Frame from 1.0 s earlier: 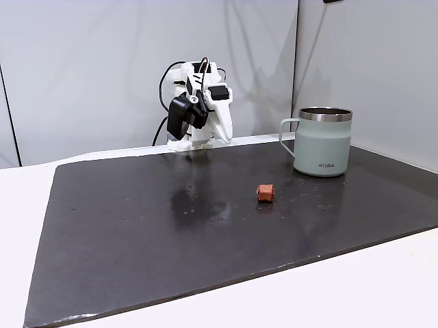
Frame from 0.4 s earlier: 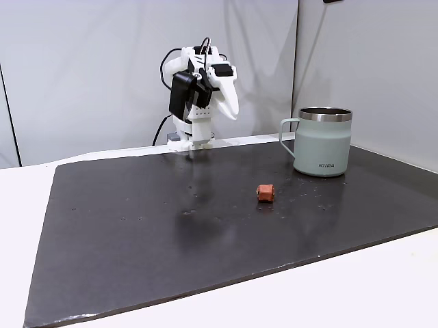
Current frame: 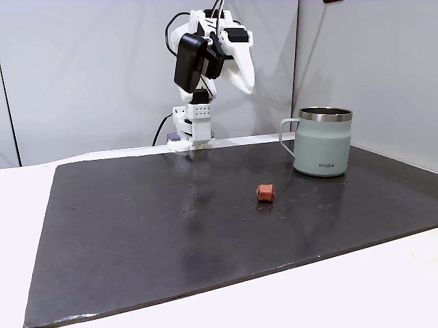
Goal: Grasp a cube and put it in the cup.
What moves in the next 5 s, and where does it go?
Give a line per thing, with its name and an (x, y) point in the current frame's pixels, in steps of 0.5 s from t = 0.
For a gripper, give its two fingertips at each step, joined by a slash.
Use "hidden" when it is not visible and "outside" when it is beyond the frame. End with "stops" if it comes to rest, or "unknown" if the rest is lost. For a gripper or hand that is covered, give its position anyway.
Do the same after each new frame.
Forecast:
small red cube: (266, 193) (266, 193) (266, 193) (266, 193) (266, 193) (266, 193) (265, 180) (264, 147) (263, 115) (269, 95) (285, 93)
white robot gripper: (251, 90)/(249, 94) (261, 104)/(259, 108) (265, 127)/(261, 129) (268, 152)/(262, 150) (271, 176)/(263, 171) (274, 192)/(264, 186) (274, 186)/(264, 180) (273, 152)/(263, 147) (271, 118)/(261, 115) (277, 96)/(266, 95) (294, 95)/(280, 94)

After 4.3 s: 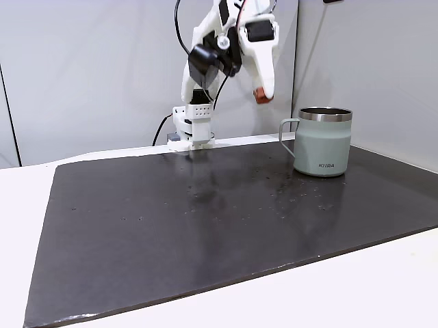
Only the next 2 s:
small red cube: (262, 95) (278, 94) (295, 93) (311, 92) hidden
white robot gripper: (270, 97)/(260, 95) (287, 95)/(274, 95) (305, 94)/(289, 94) (322, 92)/(303, 94) (330, 91)/(304, 96)

